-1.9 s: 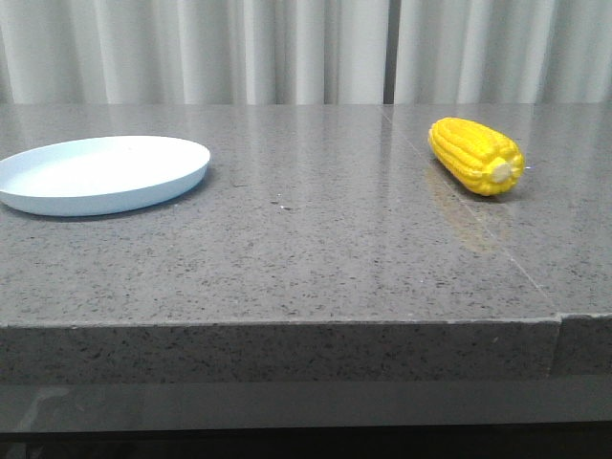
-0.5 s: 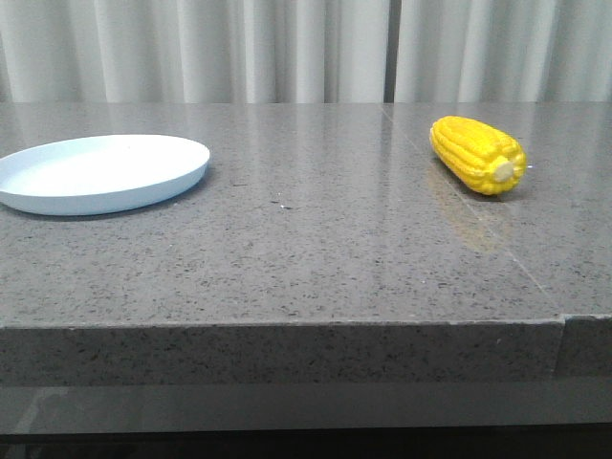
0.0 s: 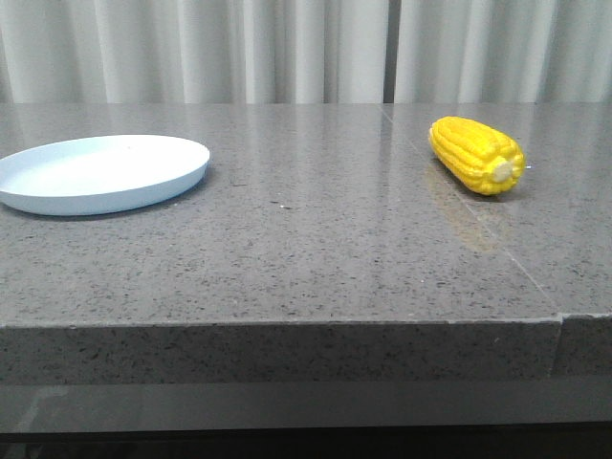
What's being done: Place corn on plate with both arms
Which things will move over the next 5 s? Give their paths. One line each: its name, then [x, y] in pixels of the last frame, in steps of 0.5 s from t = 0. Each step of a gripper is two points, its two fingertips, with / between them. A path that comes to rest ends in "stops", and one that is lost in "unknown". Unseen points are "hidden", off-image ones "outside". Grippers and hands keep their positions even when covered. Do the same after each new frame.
light blue plate: [101, 175] [101, 175] [101, 175] [101, 175] [101, 175] [101, 175] [110, 180] [162, 126] [200, 130] [231, 153] [263, 175]
robot's left gripper: outside outside outside outside outside/[20, 132] outside/[37, 171] [8, 169]/[16, 169] [59, 98]/[61, 97] [177, 121]/[178, 121] [147, 113]/[184, 105] outside

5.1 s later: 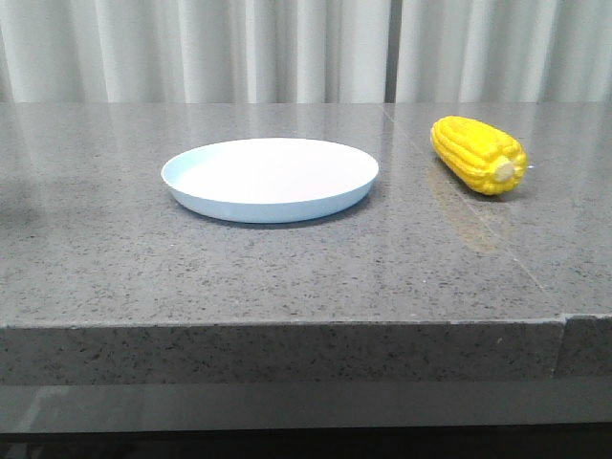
yellow corn cob: [477, 156] [477, 156] [477, 156] [477, 156] [477, 156] [477, 156] [479, 125] [394, 72] [298, 139] [293, 161] [268, 161]
robot's right gripper: outside outside outside outside [560, 33]/outside [442, 137]/[500, 149] [451, 143]/[491, 152] [354, 45]/[395, 70] [270, 132]/[312, 153] [260, 138]/[321, 168] outside/[389, 17]

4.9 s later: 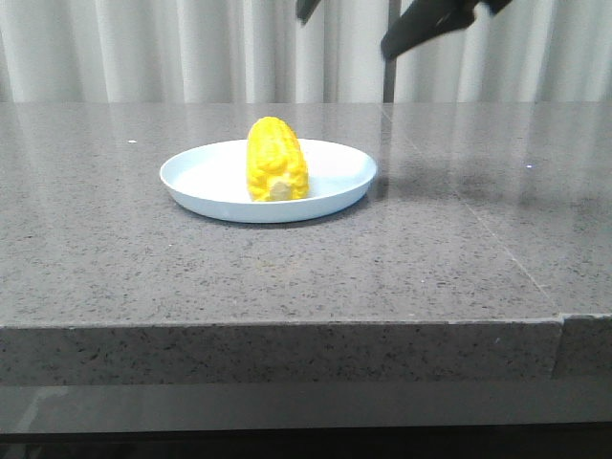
yellow corn cob: [276, 161] [236, 163] stops
robot's right gripper: [311, 9]/[376, 45] outside outside outside outside outside outside stops

